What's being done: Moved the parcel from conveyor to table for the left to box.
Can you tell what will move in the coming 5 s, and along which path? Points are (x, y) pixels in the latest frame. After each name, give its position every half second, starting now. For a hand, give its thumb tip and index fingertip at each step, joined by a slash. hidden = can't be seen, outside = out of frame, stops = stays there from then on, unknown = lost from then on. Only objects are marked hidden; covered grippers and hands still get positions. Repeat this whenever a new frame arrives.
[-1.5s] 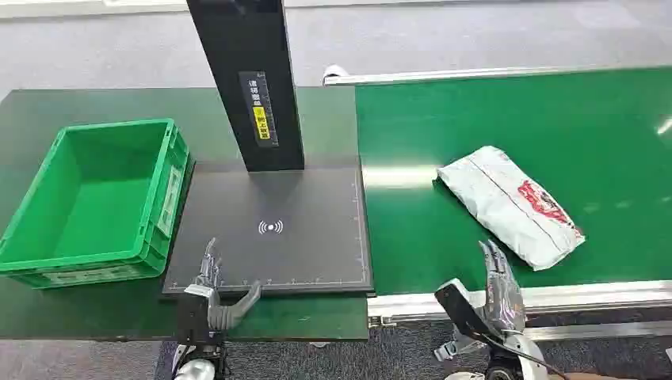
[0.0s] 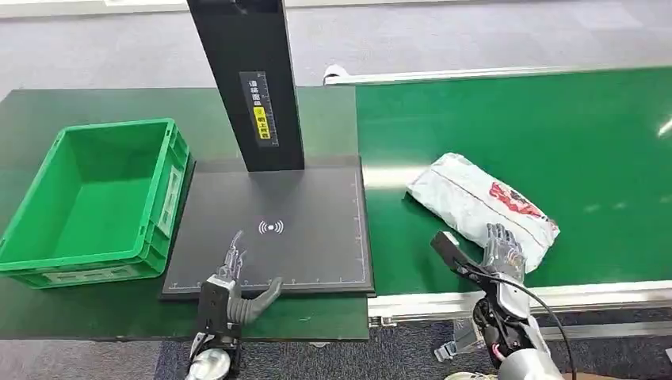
white parcel with red print: (483, 210) (474, 209) (465, 209) (465, 206) (464, 203) (464, 199) (400, 208) (335, 216) (308, 220) (305, 222) (302, 224)
left robot hand: (279, 278)/(242, 231) (280, 278)/(242, 231) (280, 277)/(242, 231) (274, 275)/(233, 228) (267, 272)/(225, 226) (260, 270)/(217, 224) (252, 261)/(205, 217) (244, 253)/(193, 210) (251, 250)/(205, 201) (268, 249)/(234, 192) (284, 250)/(263, 188)
right robot hand: (454, 250)/(489, 224) (462, 245)/(497, 219) (470, 240)/(505, 215) (482, 241)/(517, 219) (494, 241)/(530, 223) (506, 241)/(542, 227) (453, 239)/(477, 216) (400, 236)/(411, 206) (377, 239)/(388, 201) (375, 246)/(393, 201) (372, 253)/(397, 201)

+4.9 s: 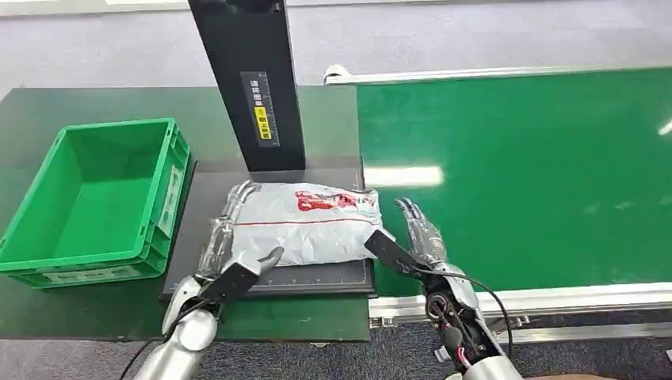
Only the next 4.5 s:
white parcel with red print: (302, 224) (299, 224) (296, 224) (284, 223) (264, 223) (200, 159) (94, 134) (48, 161) (78, 185) (97, 193)
plain white parcel: hidden hidden hidden hidden (669, 166) (667, 171) (665, 176) (663, 182) (661, 186) (659, 190)
left robot hand: (281, 249)/(257, 185) (297, 254)/(286, 201) (312, 260)/(314, 218) (309, 253)/(312, 218) (294, 236)/(290, 206) (230, 171)/(222, 143) (130, 155)/(108, 123) (79, 162)/(47, 142) (87, 185)/(31, 134) (93, 196)/(31, 131)
right robot hand: (373, 252)/(397, 200) (371, 255)/(397, 201) (369, 258)/(398, 202) (372, 261)/(401, 205) (377, 263)/(407, 209) (391, 273)/(425, 221) (402, 281)/(438, 229) (406, 282)/(444, 232) (405, 282)/(443, 231) (404, 279)/(441, 227)

